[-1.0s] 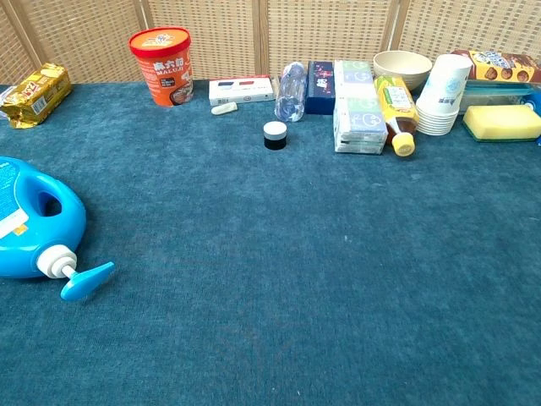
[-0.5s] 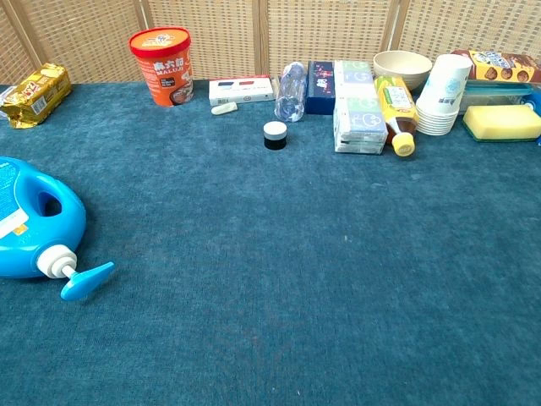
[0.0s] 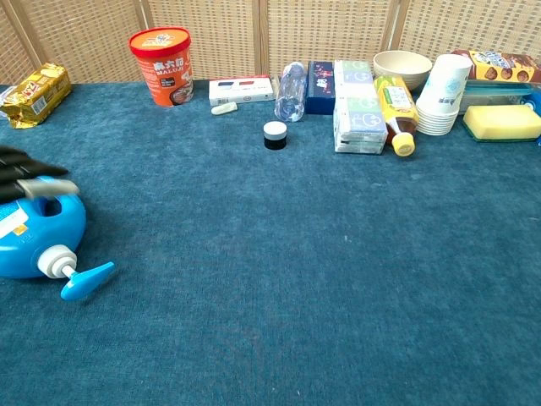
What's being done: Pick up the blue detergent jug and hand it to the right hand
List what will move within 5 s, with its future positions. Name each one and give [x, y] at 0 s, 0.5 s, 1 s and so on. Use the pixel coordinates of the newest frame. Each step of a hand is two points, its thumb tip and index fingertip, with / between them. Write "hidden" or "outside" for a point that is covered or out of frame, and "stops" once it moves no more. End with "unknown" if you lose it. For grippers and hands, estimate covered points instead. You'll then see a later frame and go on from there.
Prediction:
blue detergent jug: [27, 222] [27, 222] [24, 223] [15, 216] [22, 167] [98, 125] [188, 125] [284, 131] [338, 131] [381, 128] [421, 125]
left robot hand: [0, 254]/[78, 189] [23, 284]/[112, 217] [49, 285]/[81, 249] [55, 252]/[61, 216] [36, 173]/[24, 134] [71, 97]/[43, 48] [173, 48]/[123, 14] [302, 27]/[256, 0] [382, 20]/[336, 0] [446, 10]/[396, 0] [502, 0]/[444, 0]
right robot hand: outside outside outside outside outside outside outside outside [523, 57]/[502, 17] [509, 68]/[472, 37] [472, 76]/[424, 49]

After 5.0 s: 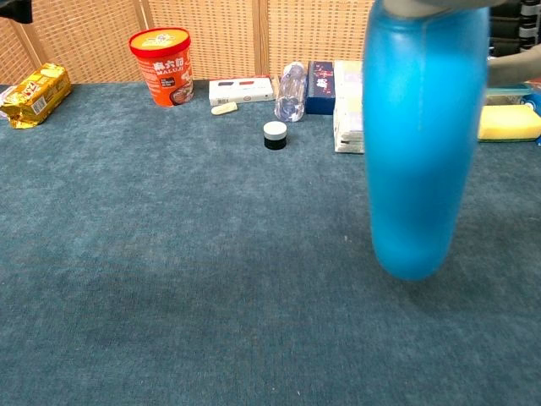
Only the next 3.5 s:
blue detergent jug: [421, 125] [436, 123] [441, 135] [413, 127] [442, 123] [458, 131] [490, 124] [509, 108]
right robot hand: [472, 76]/[424, 49] [473, 76]/[374, 31] [469, 63]/[348, 44] [444, 60]/[391, 24] [445, 51]/[443, 30] [458, 61]/[461, 40] [476, 68]/[480, 47] outside

